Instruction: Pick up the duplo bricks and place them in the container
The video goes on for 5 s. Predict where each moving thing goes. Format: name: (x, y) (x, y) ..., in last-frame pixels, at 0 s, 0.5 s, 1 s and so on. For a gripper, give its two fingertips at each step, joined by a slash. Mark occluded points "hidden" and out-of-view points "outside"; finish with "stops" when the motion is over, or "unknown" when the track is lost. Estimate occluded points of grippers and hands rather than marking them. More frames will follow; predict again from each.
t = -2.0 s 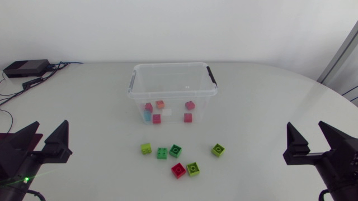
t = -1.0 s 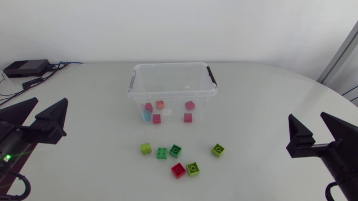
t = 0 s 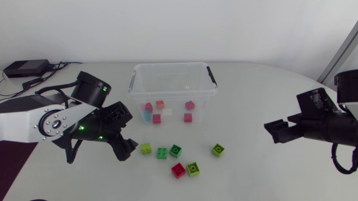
lime green duplo brick: (146, 149) (146, 149) (146, 149) (147, 148) (144, 132) (149, 83) (151, 92) (166, 112) stops
lime green duplo brick: (218, 150) (218, 150) (218, 150) (218, 150) (218, 149) (219, 135) (209, 103) (195, 75) (191, 87) (191, 106) (191, 109)
robot's left gripper: (125, 128)/(137, 149) (141, 142)/(143, 162) (145, 146)/(147, 158) (148, 150)/(148, 156) (144, 134)/(145, 141) (150, 84)/(154, 89) (138, 62)/(153, 74) (145, 101)/(155, 126) (158, 138)/(158, 165) (162, 143)/(161, 166) (164, 157)/(163, 165)
robot's right gripper: (261, 129)/(285, 122) (239, 149)/(257, 134) (222, 159)/(235, 140) (214, 160)/(226, 143) (214, 157)/(220, 149) (217, 143)/(222, 136) (208, 107)/(214, 101) (189, 78)/(196, 73) (184, 74)/(199, 64) (196, 132)/(209, 109) (201, 189)/(200, 160)

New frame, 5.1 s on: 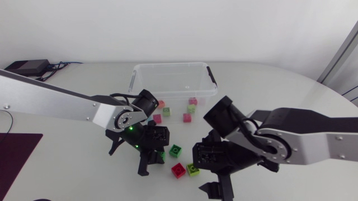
green duplo brick: (161, 156) (161, 137) (162, 119) (162, 104) hidden (151, 111) hidden hidden hidden (150, 111) (150, 111)
lime green duplo brick: (193, 169) (199, 164) (204, 158) (207, 142) (201, 82) (187, 85) (173, 108) (173, 108) (173, 108) hidden hidden
dark green duplo brick: (176, 151) (176, 151) (176, 151) (176, 151) (176, 151) (176, 151) (176, 151) (175, 151) (166, 142) (145, 101) (140, 68)
robot's left gripper: (163, 157)/(162, 165) (155, 107)/(157, 117) (160, 72)/(164, 80) (155, 63)/(169, 79) (156, 107)/(162, 134) (171, 139)/(168, 166) (178, 141)/(171, 163) (177, 148)/(172, 162) (166, 144)/(163, 152) (144, 99)/(145, 109) (139, 69)/(143, 77)
robot's right gripper: (201, 192)/(199, 164) (197, 187)/(193, 164) (195, 182)/(193, 174) (209, 149)/(209, 140) (199, 82)/(202, 75) (184, 74)/(193, 67) (204, 106)/(219, 91) (202, 144)/(215, 126) (197, 178)/(208, 158) (170, 180)/(183, 163) (176, 176)/(190, 162)

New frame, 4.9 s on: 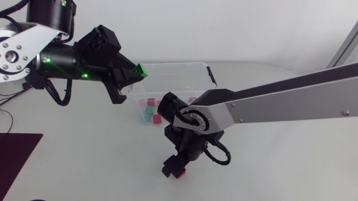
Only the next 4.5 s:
lime green duplo brick: hidden hidden (173, 108) (183, 106) (185, 105) stops
dark green duplo brick: (140, 71) (143, 71) (152, 93) (168, 103) (171, 104) stops
red duplo brick: (178, 170) (180, 167) (185, 159) (189, 108) hidden (183, 111) stops
robot's left gripper: (139, 72)/(143, 81) (139, 57)/(144, 65) (152, 66)/(161, 76) (120, 62)/(141, 72) (91, 64)/(116, 73) (63, 69)/(94, 78) (31, 77)/(67, 85) (13, 92)/(53, 97) (30, 111)/(65, 114) (46, 125)/(77, 127)
robot's right gripper: (176, 175)/(190, 161) (173, 178)/(186, 167) (179, 171)/(186, 166) (187, 117)/(196, 113) (176, 70)/(184, 67) (172, 78)/(190, 69) (222, 55)/(255, 41) (292, 80)/(335, 69) (288, 110)/(326, 105) (279, 126)/(309, 125)

